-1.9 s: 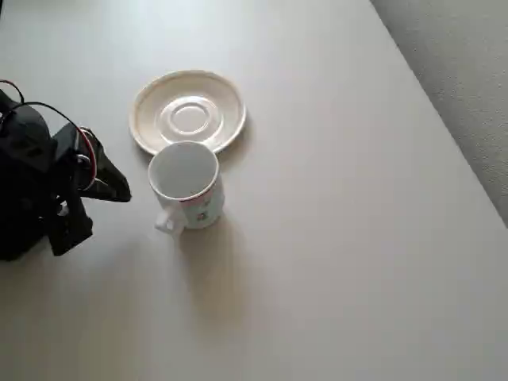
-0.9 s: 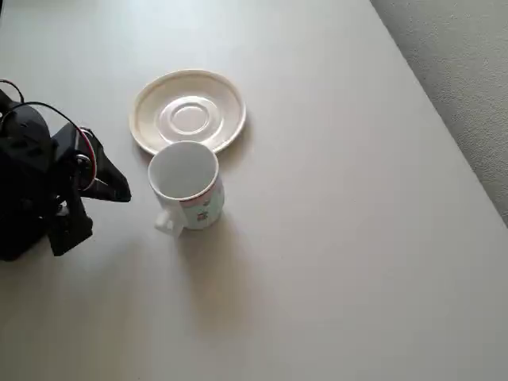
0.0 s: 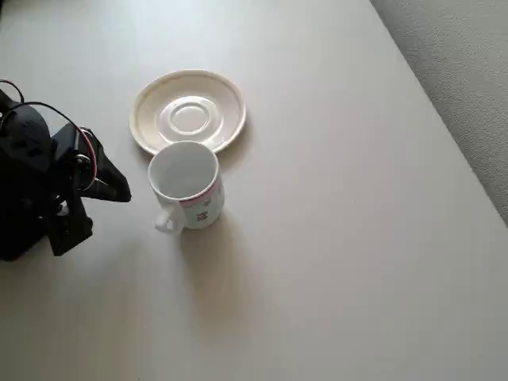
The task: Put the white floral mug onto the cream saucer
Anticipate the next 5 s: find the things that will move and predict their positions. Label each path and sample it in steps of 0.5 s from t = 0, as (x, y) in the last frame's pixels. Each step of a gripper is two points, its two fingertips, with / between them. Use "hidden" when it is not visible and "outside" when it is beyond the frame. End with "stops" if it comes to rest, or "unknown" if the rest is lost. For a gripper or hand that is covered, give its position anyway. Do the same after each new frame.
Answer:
white floral mug: (187, 187) (187, 187) (187, 186) (187, 183) (187, 181) (177, 177) (162, 162) (163, 133) (165, 105) (169, 96) (173, 94)
black robot gripper: (130, 196)/(128, 200) (131, 196)/(128, 201) (136, 196)/(131, 202) (152, 194)/(145, 201) (169, 192)/(160, 200) (166, 186)/(158, 196) (148, 168)/(143, 178) (154, 141)/(148, 149) (160, 113)/(153, 121) (167, 103)/(160, 110) (171, 102)/(164, 110)

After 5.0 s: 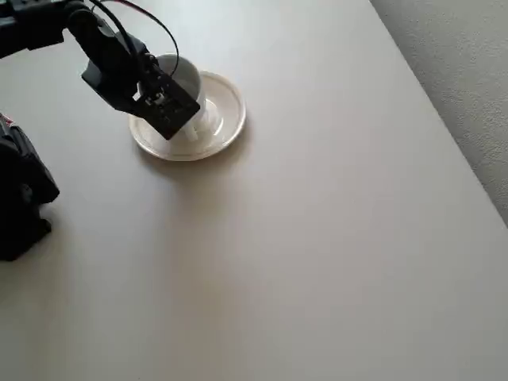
black robot gripper: (171, 102)/(164, 110) (178, 90)/(167, 103) (178, 79)/(167, 92) (146, 97)/(140, 106) (130, 162)/(128, 166) (132, 187)/(130, 191) stops

